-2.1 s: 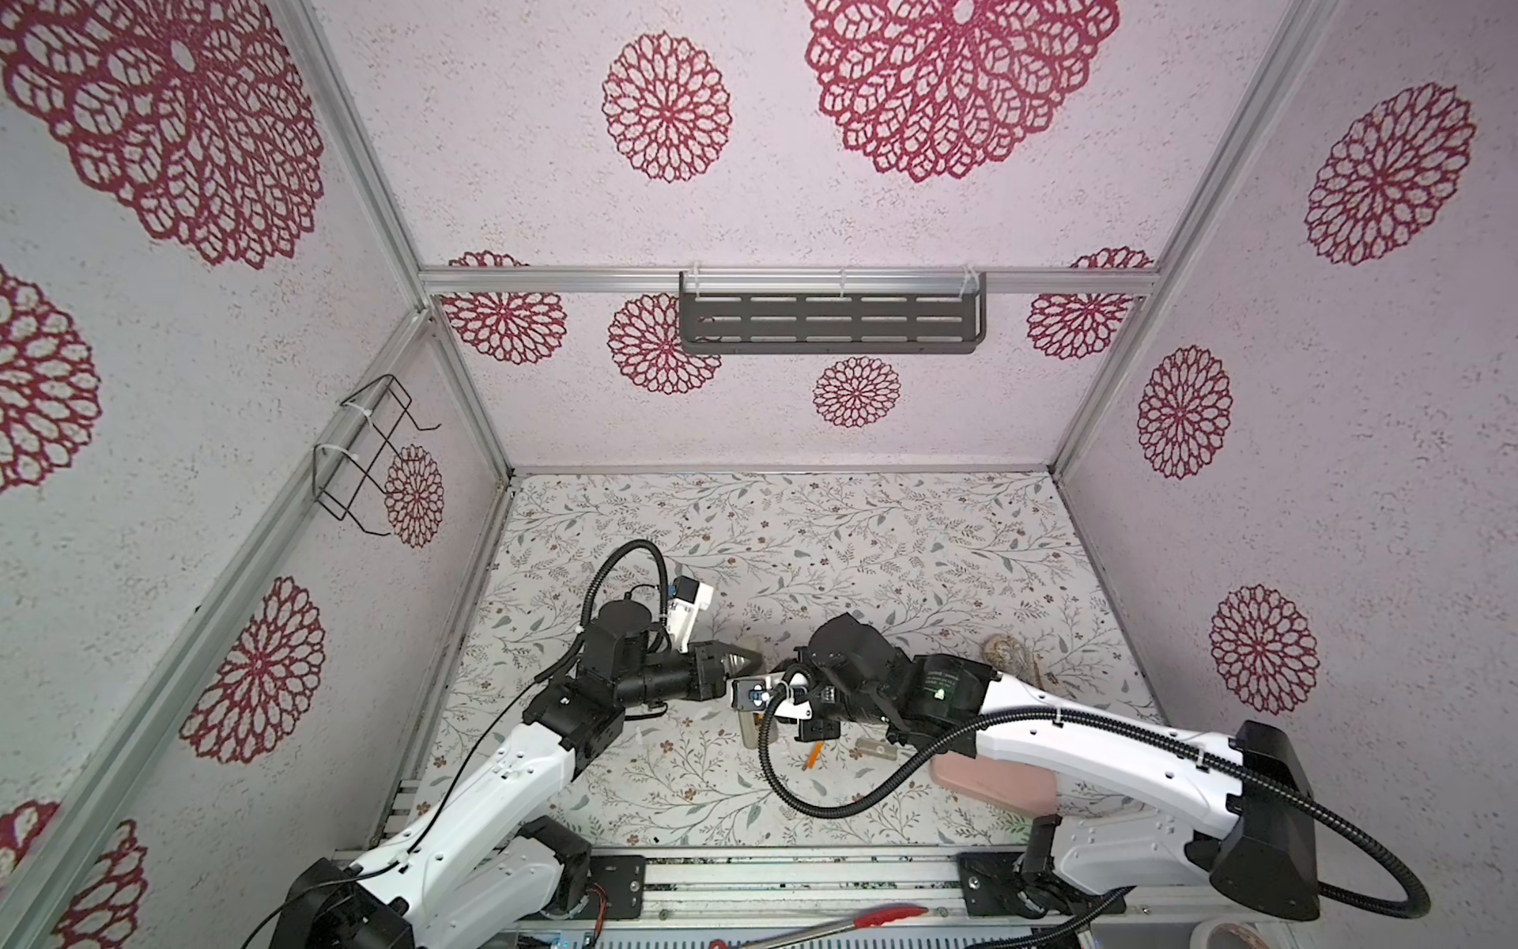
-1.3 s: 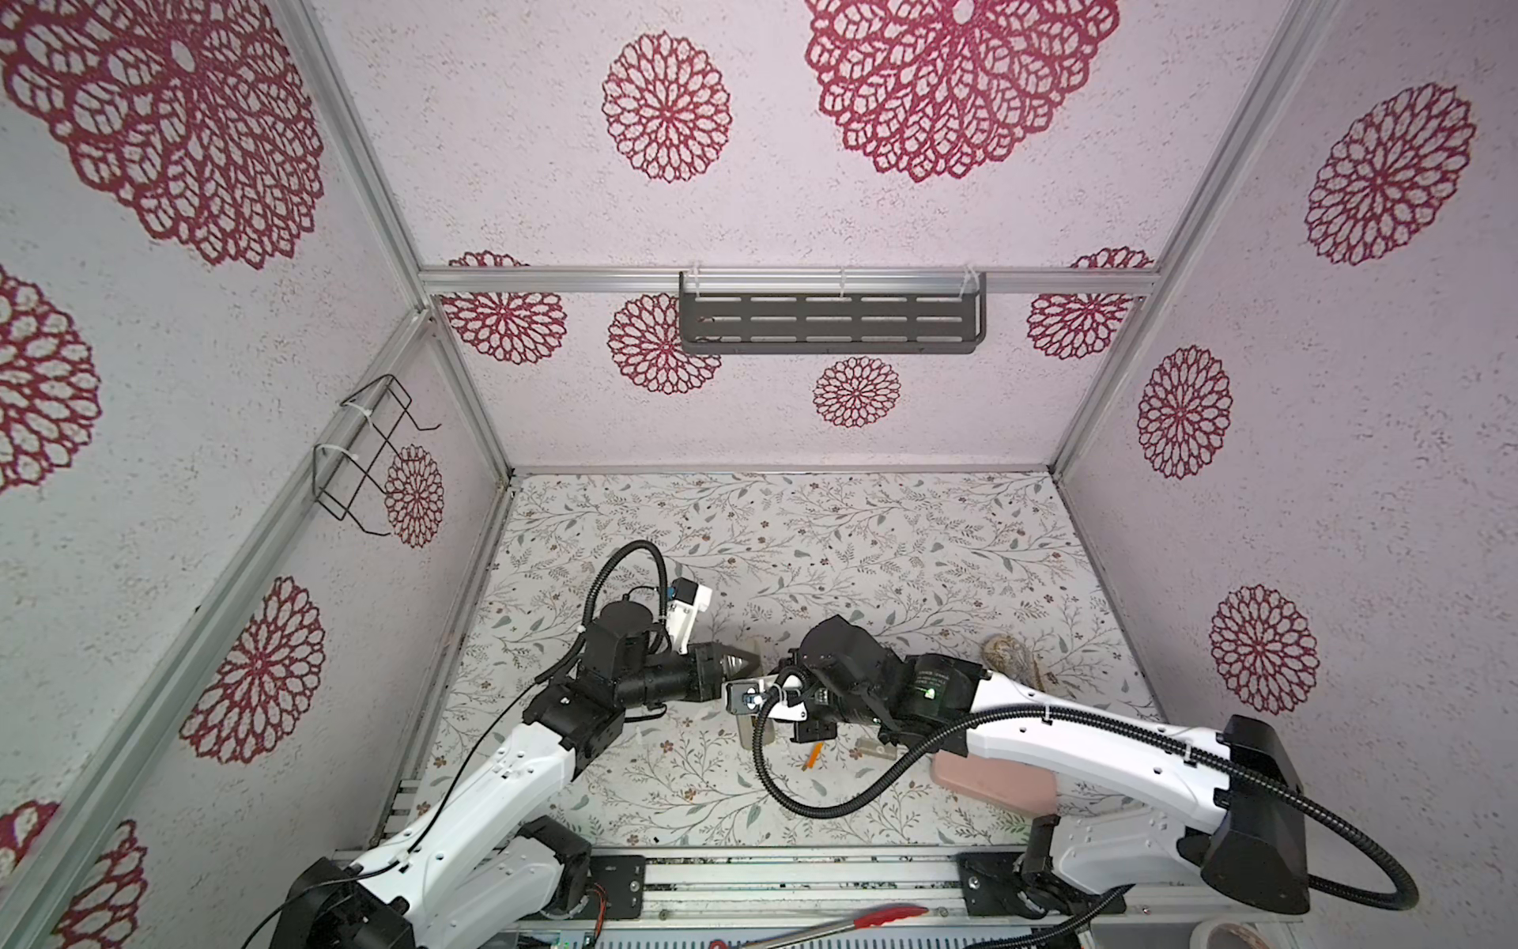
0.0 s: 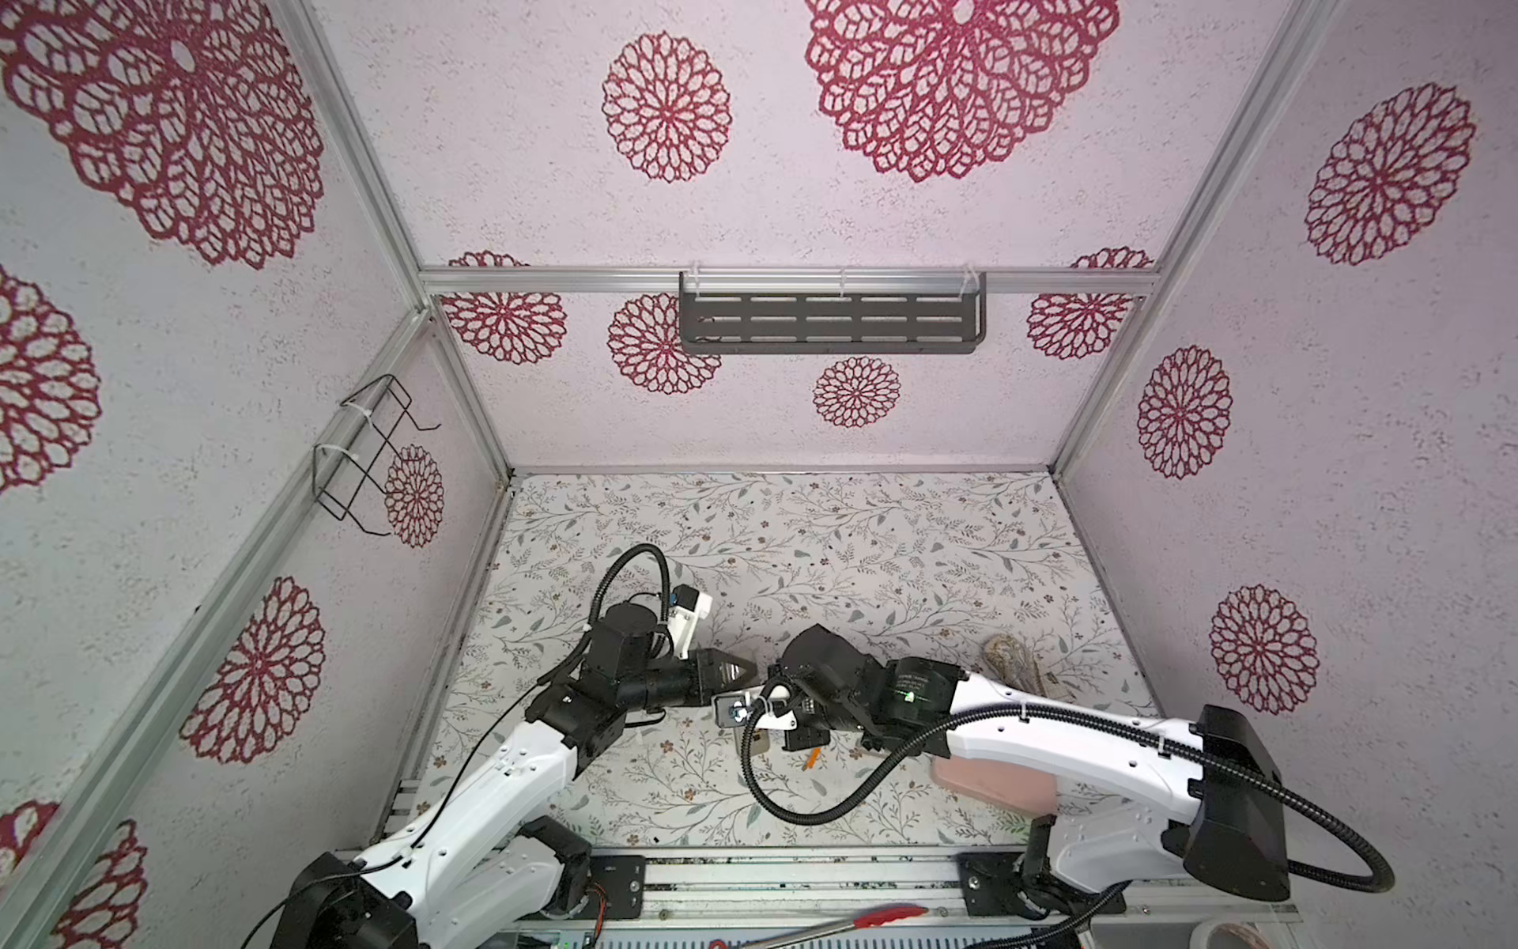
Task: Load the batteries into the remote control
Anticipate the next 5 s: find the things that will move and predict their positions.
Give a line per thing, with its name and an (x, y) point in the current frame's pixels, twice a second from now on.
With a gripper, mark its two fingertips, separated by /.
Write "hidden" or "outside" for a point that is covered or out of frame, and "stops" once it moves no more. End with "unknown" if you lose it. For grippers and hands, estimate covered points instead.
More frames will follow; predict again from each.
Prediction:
grey remote control: (742, 705) (740, 705) (733, 700) (725, 695) (715, 690) (703, 687) stops
robot's left gripper: (747, 671)/(756, 670) (745, 668)/(754, 667) (744, 663)/(753, 663) (733, 655)/(742, 654) (705, 661)/(714, 657) (691, 653)/(700, 649) stops
robot's right gripper: (754, 708)/(754, 699) (753, 705)/(753, 702) (756, 711)/(757, 695) (799, 744)/(807, 688) (820, 772)/(820, 721) (795, 723)/(820, 690) (797, 728)/(829, 724) (806, 754)/(836, 755) (801, 756)/(827, 759) stops

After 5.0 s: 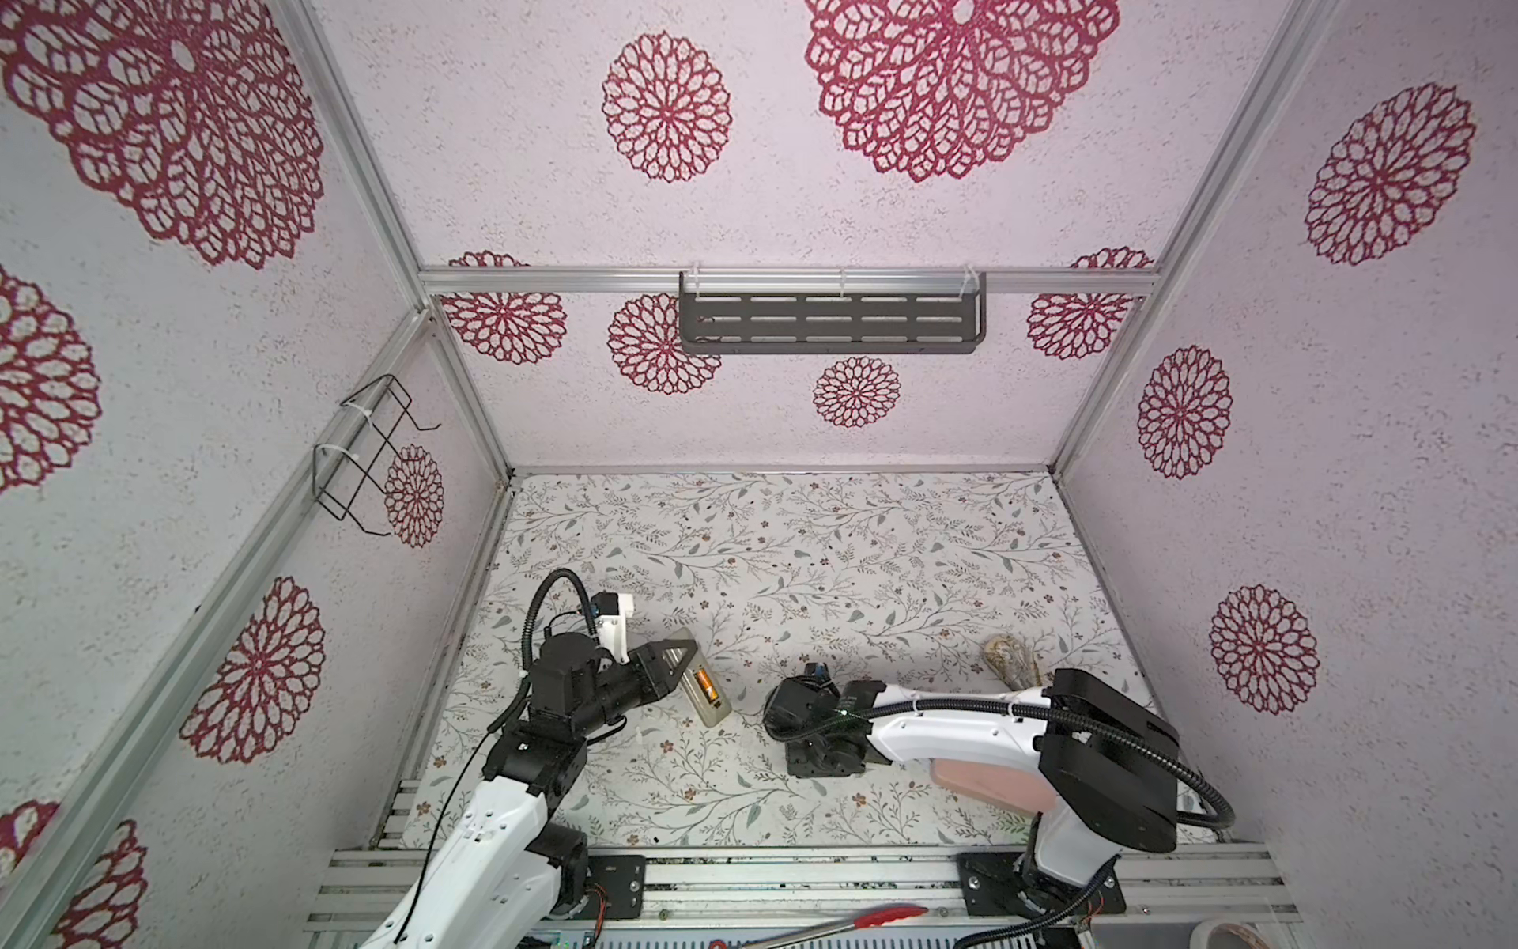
grey remote control: (702, 683) (700, 681) (700, 681) (700, 681) (702, 681) (711, 683) (725, 687) (733, 690) stops
orange battery: hidden hidden hidden hidden hidden (777, 719) (750, 695) (751, 689) (749, 683) stops
robot's left gripper: (687, 649)/(694, 646) (686, 647)/(694, 643) (686, 647)/(694, 643) (686, 648)/(694, 645) (686, 649)/(694, 645) (694, 645)/(701, 642) (724, 654)/(731, 652) (732, 649)/(740, 649) stops
robot's right gripper: (800, 758)/(821, 758) (810, 763)/(817, 761) (808, 769)/(815, 765) (808, 777)/(817, 770) (816, 776)/(822, 772) (779, 737)/(784, 732) (744, 709)/(749, 703) (754, 705)/(759, 701) stops

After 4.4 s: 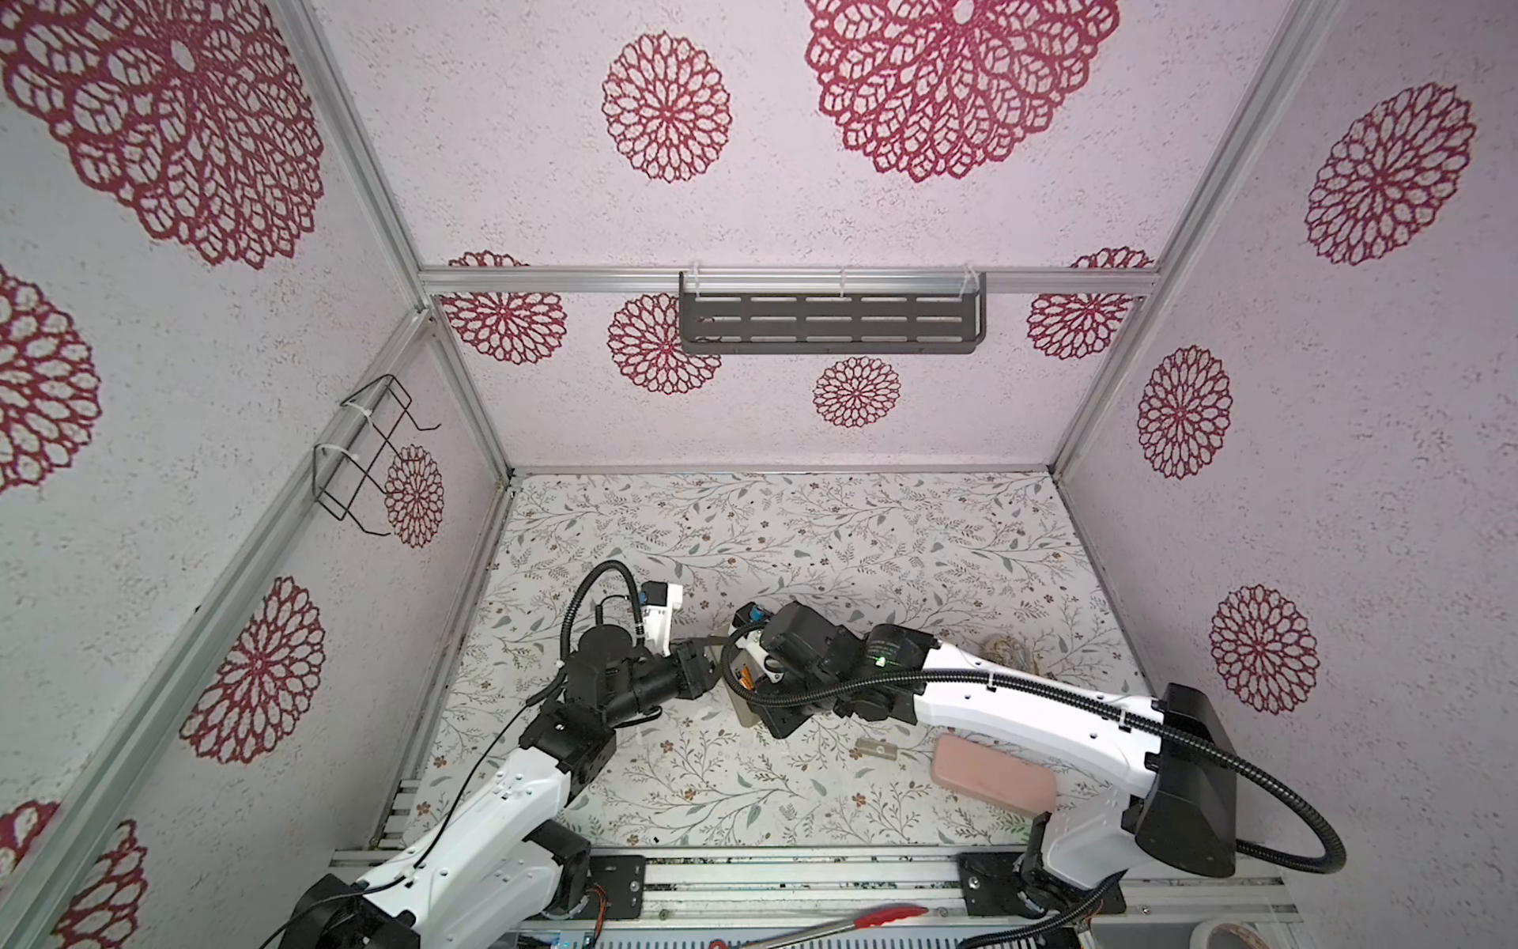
grey remote control: (738, 686) (742, 685) (746, 684) (753, 679) (763, 672) (774, 666) (777, 663) (778, 663) (780, 664) stops
orange battery: (747, 679) (750, 675) (753, 671) hidden hidden hidden hidden hidden (786, 673) (789, 675) hidden
robot's left gripper: (734, 645)/(741, 645) (736, 644)/(744, 643) (743, 647)/(749, 647) (747, 642)/(753, 641) (753, 640)/(758, 638) (769, 630)/(771, 626) (768, 628)/(771, 625) (770, 626)/(772, 623) (772, 629)/(774, 626) stops
robot's right gripper: (753, 704)/(758, 700) (754, 702)/(760, 698) (757, 704)/(767, 697) (760, 696)/(771, 689) (766, 687)/(775, 682) (777, 669)/(785, 665) (774, 667)/(787, 662) (770, 662)/(787, 655) (785, 665)/(799, 651) (787, 697)/(795, 673) (794, 706)/(799, 683)

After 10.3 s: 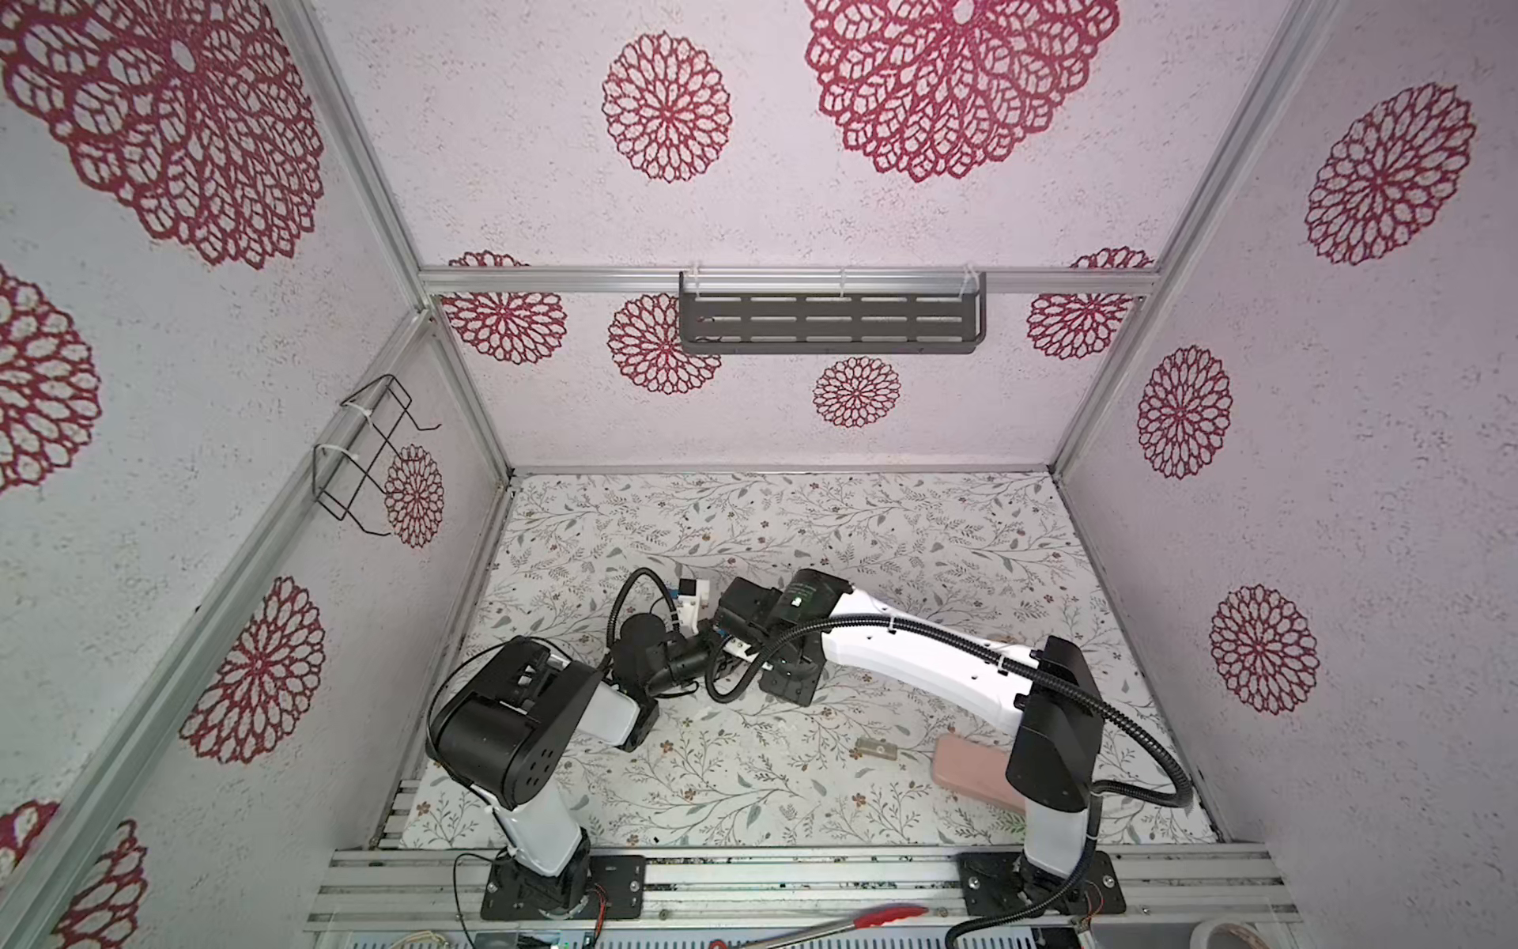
grey remote control: hidden hidden hidden hidden hidden hidden (731, 657) (693, 655) stops
orange battery: hidden hidden hidden hidden hidden hidden (735, 660) (700, 657) stops
orange battery: hidden hidden hidden hidden hidden (802, 797) (797, 828) (792, 833) hidden hidden hidden
robot's left gripper: (768, 635)/(771, 630) (766, 639)/(769, 633) (767, 641)/(770, 635) (767, 641)/(770, 636) (769, 639)/(771, 634) (773, 643)/(776, 639) (721, 627)/(725, 622) (679, 627)/(684, 621) stops
robot's right gripper: (795, 676)/(796, 673) (794, 680)/(794, 677) (792, 683)/(793, 681) (792, 684)/(793, 682) (791, 686)/(793, 677) (779, 686)/(785, 669) (775, 770)/(788, 734) (780, 826)/(789, 790) (790, 843)/(796, 813) (798, 854)/(803, 827) (801, 846)/(805, 828)

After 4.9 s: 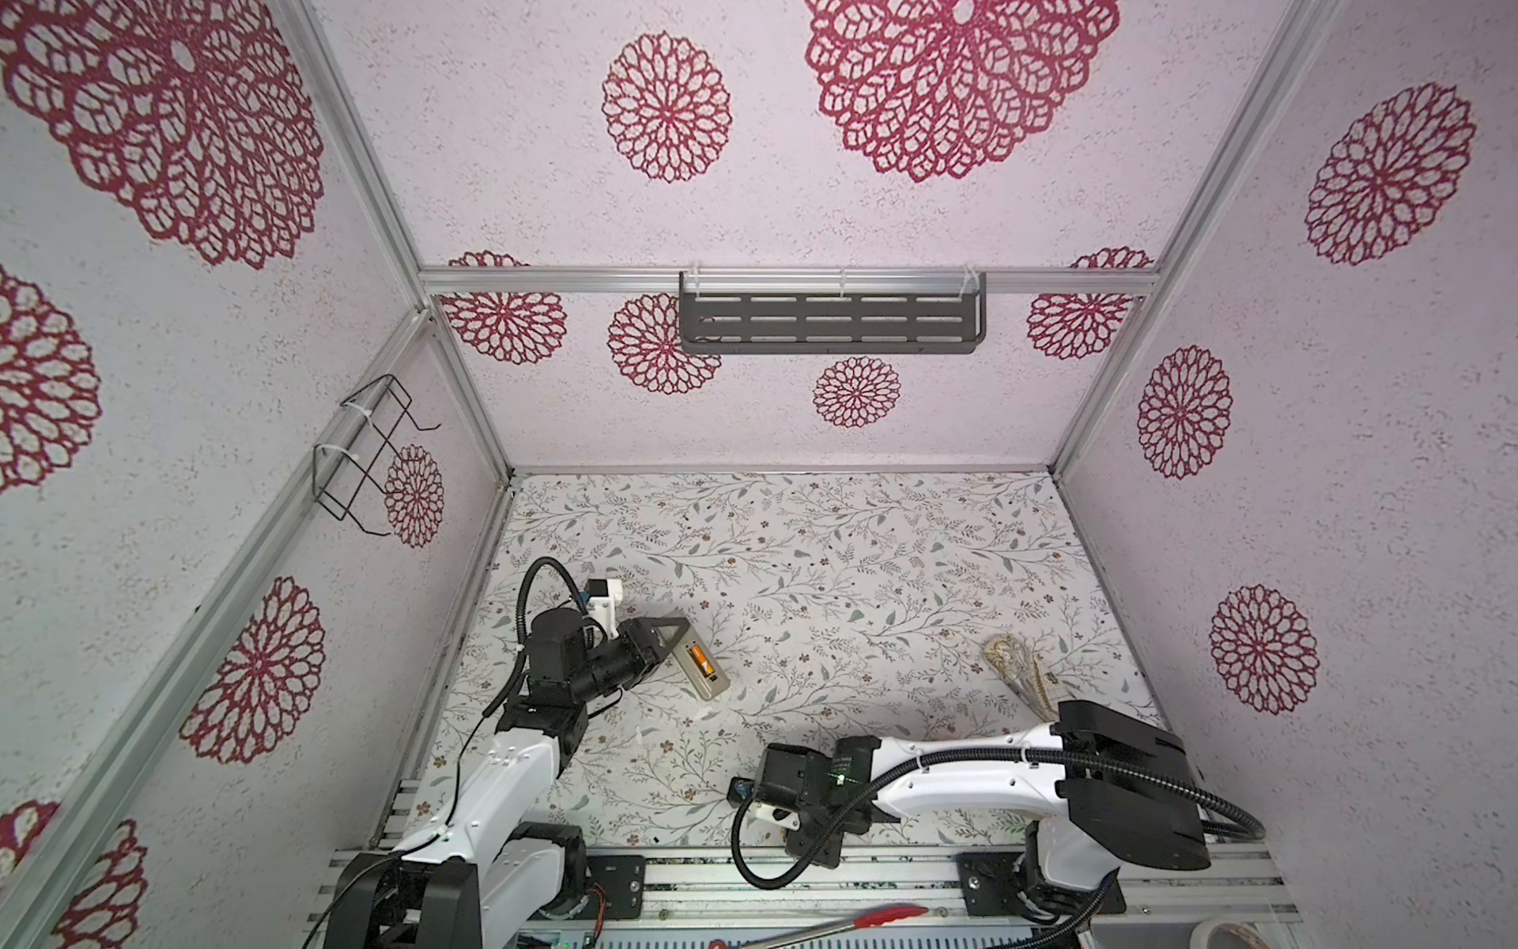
grey remote control: (695, 657) (707, 652) (719, 647) (733, 647) (744, 650) (750, 652) stops
orange battery: (702, 662) (714, 656) (726, 650) (739, 648) (747, 648) hidden hidden hidden hidden hidden hidden
orange battery: hidden hidden (754, 747) (753, 695) (752, 643) hidden hidden hidden hidden hidden hidden
robot's left gripper: (681, 630)/(687, 624) (684, 629)/(689, 623) (709, 626)/(713, 620) (724, 613)/(729, 609) (738, 616)/(742, 612) stops
robot's right gripper: (800, 846)/(804, 828) (804, 840)/(806, 828) (789, 811)/(792, 804) (751, 708)/(757, 702) (766, 663)/(772, 660) stops

